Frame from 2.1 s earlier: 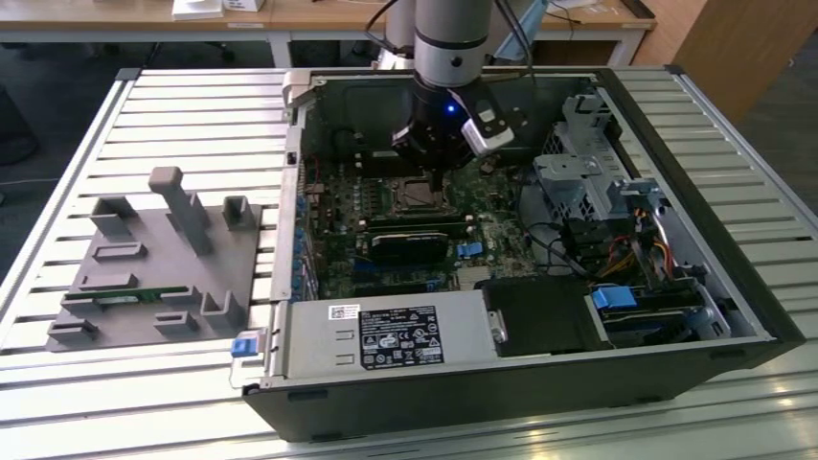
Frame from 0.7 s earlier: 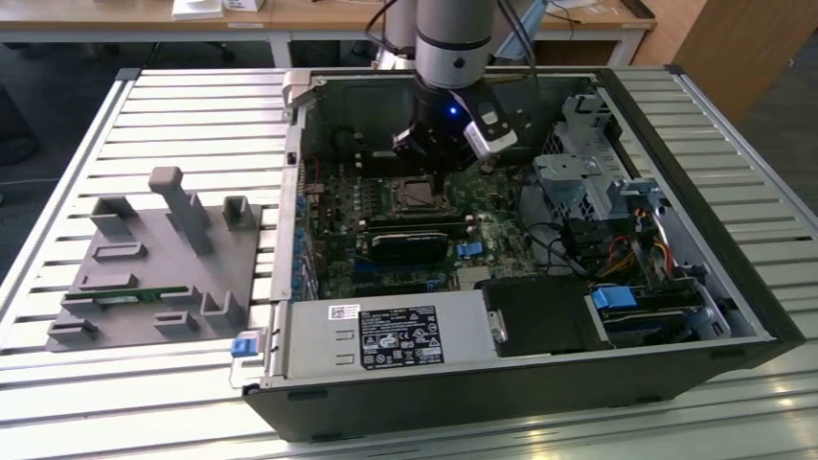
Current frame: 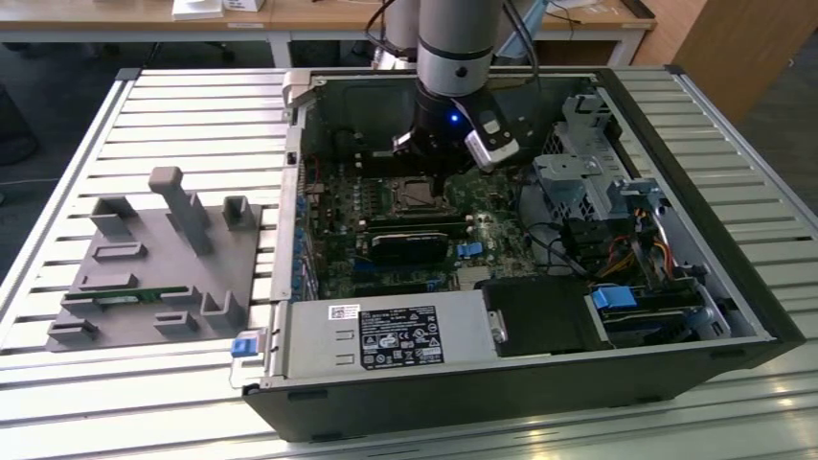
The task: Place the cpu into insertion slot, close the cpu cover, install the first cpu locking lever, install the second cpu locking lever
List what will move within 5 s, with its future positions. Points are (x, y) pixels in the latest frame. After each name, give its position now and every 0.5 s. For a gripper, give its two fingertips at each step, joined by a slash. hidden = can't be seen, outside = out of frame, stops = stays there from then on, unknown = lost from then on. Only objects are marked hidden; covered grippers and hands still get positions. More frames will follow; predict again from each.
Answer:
gripper: (436, 197)/(436, 197) (436, 197)/(436, 197) (436, 199)/(436, 199) (436, 200)/(435, 200) (436, 200)/(435, 200) (437, 204)/(436, 204) (437, 205)/(436, 205) (435, 205)/(435, 205) (436, 209)/(435, 209) (431, 210)/(430, 210) (425, 210)/(425, 210)

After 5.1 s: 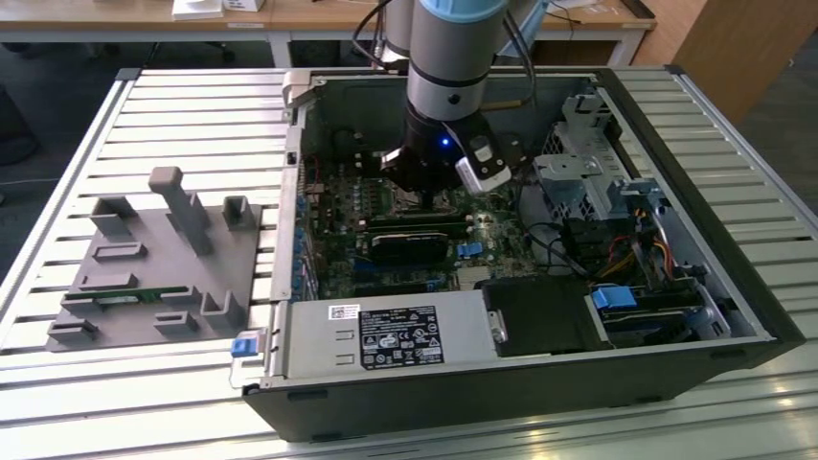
gripper: (425, 210)/(425, 210) (425, 210)/(425, 210) (425, 210)/(425, 210) (425, 211)/(425, 211) (424, 212)/(424, 212) (421, 211)/(420, 211) (418, 212)/(417, 212) (413, 214)/(413, 214) (412, 217)/(412, 217) stops

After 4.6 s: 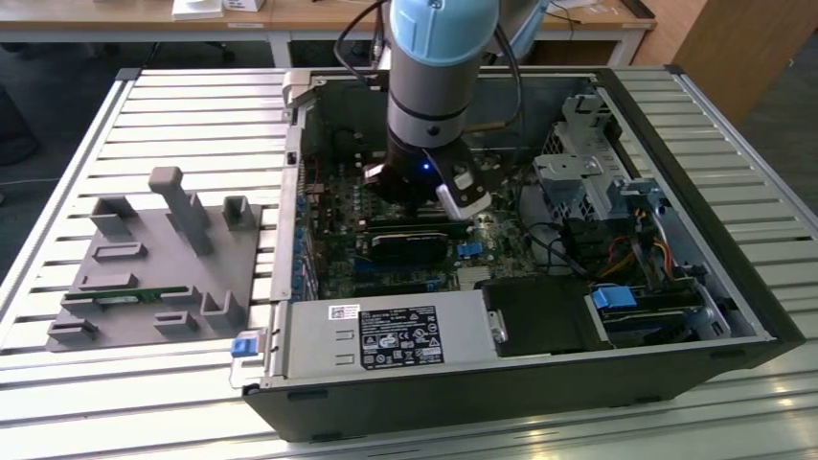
gripper: (410, 218)/(410, 218) (406, 219)/(405, 219) (401, 219)/(401, 219) (398, 219)/(398, 219) (397, 218)/(397, 218) (397, 219)/(396, 219) (394, 218)/(394, 218) (393, 218)/(392, 218) (392, 218)/(392, 218) (392, 214)/(392, 214) (392, 211)/(392, 211)

